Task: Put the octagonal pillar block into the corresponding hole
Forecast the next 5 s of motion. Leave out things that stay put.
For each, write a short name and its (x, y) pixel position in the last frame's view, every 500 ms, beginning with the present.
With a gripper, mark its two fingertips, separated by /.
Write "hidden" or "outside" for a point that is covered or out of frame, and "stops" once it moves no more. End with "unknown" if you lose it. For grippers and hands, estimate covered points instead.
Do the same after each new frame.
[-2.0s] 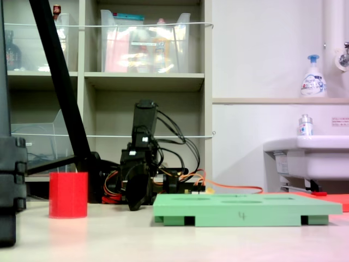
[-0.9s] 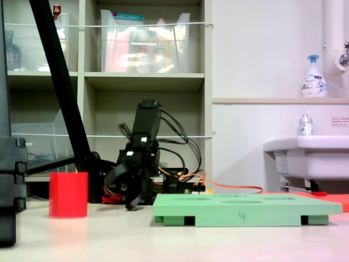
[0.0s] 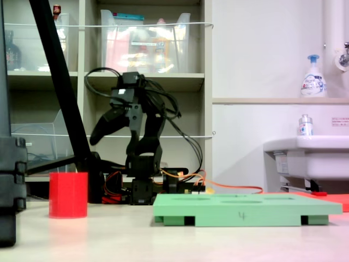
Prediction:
black robot gripper: (92, 144)/(129, 155) (58, 123)/(106, 151) (40, 130)/(93, 163) (35, 139)/(91, 171) (36, 143)/(91, 175) (36, 145)/(92, 176) (37, 158)/(94, 189) (43, 163)/(98, 193) (43, 160)/(99, 190) (41, 162)/(95, 192) (33, 172)/(92, 201)

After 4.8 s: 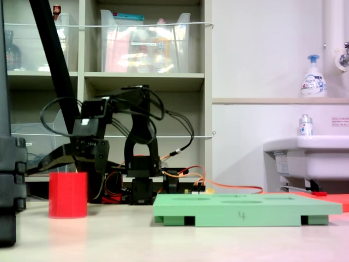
red octagonal pillar block: (68, 195) (68, 195) (68, 195) (66, 193) (66, 191) (66, 188) (71, 175) (78, 157) (115, 136) (151, 116) (168, 129)
black robot gripper: (35, 171)/(94, 199) (28, 174)/(91, 204) (32, 177)/(89, 207) (39, 177)/(88, 198) (43, 177)/(88, 194) (47, 173)/(90, 188) (54, 160)/(96, 173) (62, 141)/(103, 153) (97, 123)/(139, 131) (133, 104)/(176, 108) (148, 117)/(192, 120)

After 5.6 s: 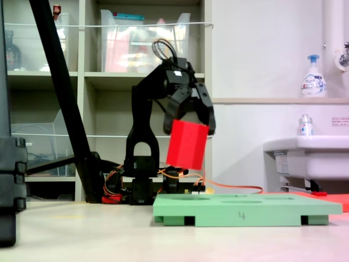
red octagonal pillar block: (188, 145) (190, 155) (193, 163) (199, 171) (204, 173) (205, 174) (205, 174) (201, 174) (196, 173) (190, 173) (191, 175)
black robot gripper: (167, 132)/(211, 134) (171, 142)/(214, 143) (174, 149)/(218, 151) (179, 158)/(223, 158) (184, 161)/(228, 161) (185, 162)/(229, 162) (184, 163)/(228, 163) (181, 164)/(224, 164) (176, 164)/(218, 164) (171, 164)/(213, 165) (171, 166)/(214, 167)

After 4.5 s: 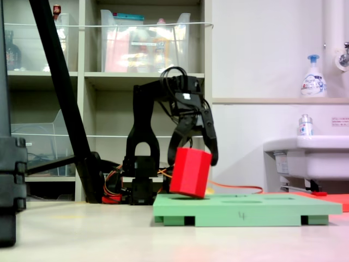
red octagonal pillar block: (190, 173) (191, 175) (191, 178) (191, 178) (191, 178) (191, 178) (191, 177) (190, 176) (185, 174) (180, 173) (181, 172)
black robot gripper: (171, 164)/(213, 165) (171, 166)/(214, 167) (171, 168)/(215, 168) (172, 170)/(216, 169) (172, 169)/(216, 169) (172, 168)/(216, 169) (172, 168)/(216, 169) (171, 166)/(215, 168) (166, 163)/(210, 165) (161, 161)/(205, 163) (162, 158)/(206, 161)

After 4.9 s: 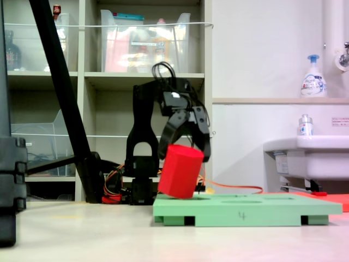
red octagonal pillar block: (181, 171) (181, 172) (185, 173) (189, 173) (196, 174) (201, 174) (201, 174) (199, 173) (196, 173) (195, 175) (194, 175)
black robot gripper: (161, 158)/(206, 161) (162, 157)/(207, 161) (165, 157)/(210, 161) (168, 156)/(213, 161) (175, 156)/(221, 161) (180, 157)/(225, 161) (180, 158)/(224, 162) (177, 159)/(221, 163) (174, 160)/(219, 164) (172, 161)/(217, 165) (172, 162)/(217, 166)

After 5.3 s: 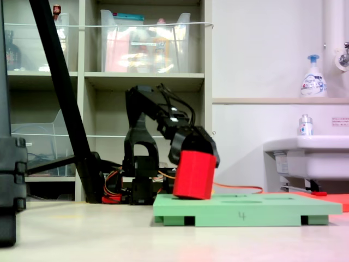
red octagonal pillar block: (194, 176) (194, 177) (192, 182) (191, 187) (190, 191) (192, 194) stops
black robot gripper: (172, 162)/(217, 166) (171, 164)/(216, 168) (170, 170)/(214, 172) (168, 175)/(212, 177) (167, 180)/(211, 179) (168, 185)/(213, 183) (164, 187)/(213, 184) (159, 159)/(212, 157) (176, 128)/(189, 129) (143, 188)/(147, 188) (138, 209)/(141, 209)

